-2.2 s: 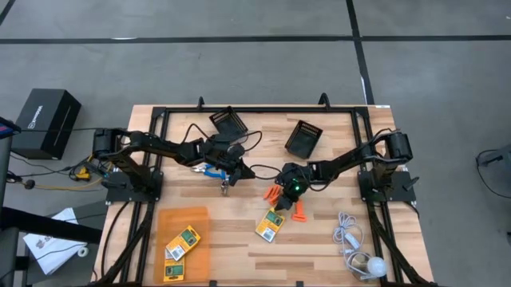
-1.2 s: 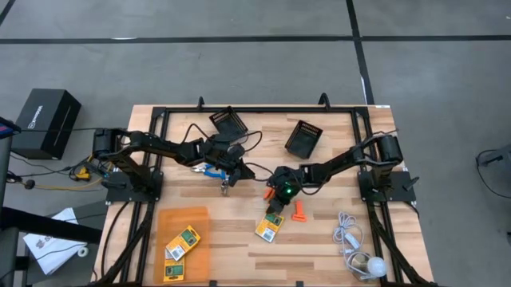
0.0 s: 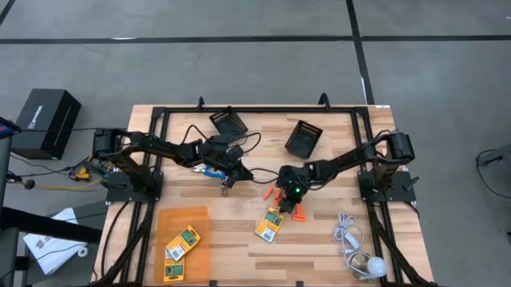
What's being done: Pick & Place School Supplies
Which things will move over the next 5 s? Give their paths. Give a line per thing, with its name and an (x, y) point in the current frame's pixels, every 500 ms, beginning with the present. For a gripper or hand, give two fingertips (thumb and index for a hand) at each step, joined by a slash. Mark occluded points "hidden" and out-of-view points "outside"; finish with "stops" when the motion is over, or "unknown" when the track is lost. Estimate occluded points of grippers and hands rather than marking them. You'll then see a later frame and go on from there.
yellow crayon box: (269, 225) (269, 225) (269, 226) (267, 226) (267, 223) (267, 223) (267, 223) (267, 224) (266, 225) (264, 224) (254, 215)
robot's right gripper: (280, 214)/(283, 211) (277, 212)/(279, 210) (271, 216)/(274, 214) (270, 208)/(270, 208) (261, 203)/(261, 203) (271, 204)/(272, 204) (276, 212)/(278, 209) (270, 210)/(271, 208) (268, 216)/(269, 214) (269, 213)/(269, 213) (256, 204)/(256, 204)

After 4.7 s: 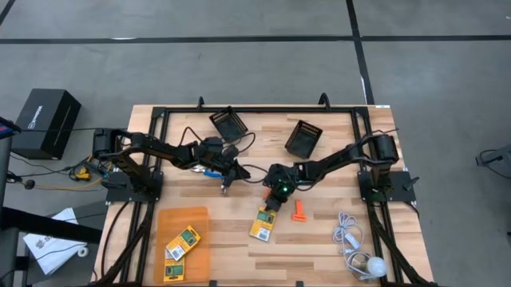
yellow crayon box: (263, 224) (248, 210) (226, 194) (204, 197) (190, 217) (184, 230) (183, 237) (189, 243) (194, 249) stops
robot's left gripper: (250, 175)/(251, 177) (251, 164)/(252, 166) (247, 148)/(249, 150) (247, 146)/(249, 147) (249, 151)/(250, 153) (249, 154)/(250, 157) (250, 153)/(251, 156) (250, 153)/(251, 155) (250, 152)/(251, 155) (247, 144)/(248, 146) (246, 124)/(246, 127)
robot's right gripper: (266, 210)/(266, 210) (248, 202)/(248, 202) (228, 193)/(228, 193) (214, 190)/(214, 190) (184, 212)/(184, 212) (184, 227)/(184, 227) (183, 226)/(183, 225) (181, 223)/(181, 220) (178, 216)/(178, 214) (189, 201)/(188, 197) (213, 150)/(212, 145)

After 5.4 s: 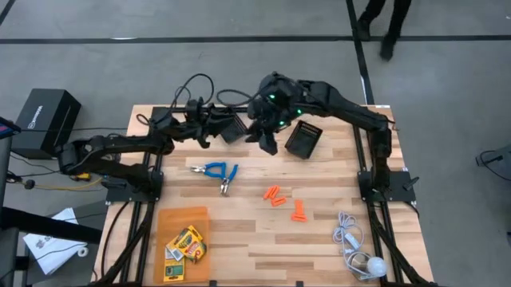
blue-handled pliers: (210, 170) (210, 170) (210, 170) (210, 170) (210, 170) (210, 170) (210, 170) (210, 170) (210, 170) (210, 168) (219, 149)
robot's left gripper: (235, 116)/(234, 119) (237, 129)/(236, 133) (241, 134)/(241, 137) (246, 135)/(246, 138) (235, 143)/(237, 145) (223, 156)/(224, 160) (216, 161)/(217, 165) (215, 158)/(216, 166) (214, 163)/(215, 171) (215, 163)/(216, 165) (225, 149)/(226, 150)
robot's right gripper: (247, 140)/(247, 134) (269, 161)/(269, 157) (275, 163)/(275, 158) (267, 163)/(266, 158) (260, 132)/(261, 129) (263, 114)/(262, 110) stops

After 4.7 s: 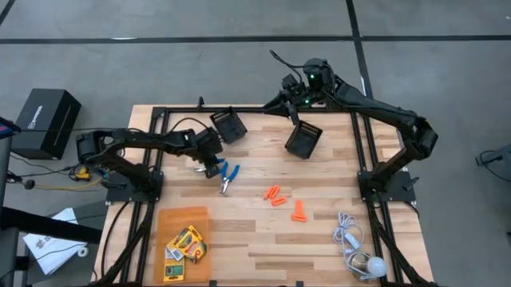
blue-handled pliers: (211, 167) (225, 138) (222, 110) (227, 113) (227, 116) (229, 120) stops
robot's left gripper: (218, 161)/(219, 163) (225, 131)/(226, 131) (219, 102)/(220, 102) (223, 110)/(224, 109) (222, 112)/(224, 110) (224, 114)/(227, 112) (231, 120)/(236, 117) (228, 105)/(233, 104) (239, 130)/(240, 131) (226, 167)/(230, 170) (221, 167)/(228, 169)

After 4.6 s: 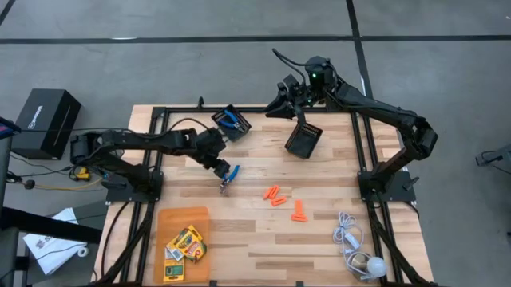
blue-handled pliers: (228, 177) (228, 177) (228, 177) (228, 177) (224, 176) (222, 163) (220, 148) (224, 128) (229, 118) (233, 122) (235, 123)
robot's left gripper: (224, 167)/(229, 170) (220, 168)/(227, 170) (220, 166)/(227, 169) (221, 171)/(228, 173) (223, 169)/(225, 170) (227, 154)/(228, 154) (223, 138)/(224, 139) (221, 112)/(222, 113) (228, 108)/(228, 109) (239, 111)/(239, 112) (242, 112)/(242, 113)
robot's right gripper: (266, 116)/(264, 112) (265, 117)/(263, 113) (266, 118)/(264, 114) (266, 118)/(264, 114) (266, 118)/(264, 114) (266, 118)/(264, 114) (266, 119)/(264, 115) (264, 117)/(262, 113) (262, 111)/(261, 108) (261, 106)/(260, 103) (262, 104)/(261, 101)

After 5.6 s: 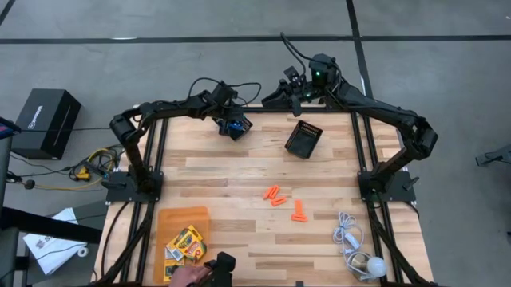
black plastic basket: (233, 122) (233, 122) (233, 122) (233, 122) (233, 122) (233, 122) (233, 122) (233, 122) (229, 124) stops
human hand: (198, 282)/(210, 270) (197, 281)/(209, 269) (196, 281)/(206, 268) (195, 284)/(203, 273) (194, 285)/(200, 278) outside outside outside outside outside outside
robot's left gripper: (241, 115)/(241, 117) (241, 115)/(241, 118) (239, 110)/(239, 117) (239, 107)/(240, 114) (241, 101)/(243, 107) (245, 107)/(247, 113) (242, 116)/(243, 121) (244, 120)/(244, 120) (243, 128)/(243, 128) (229, 121)/(229, 121) (228, 118)/(228, 118)

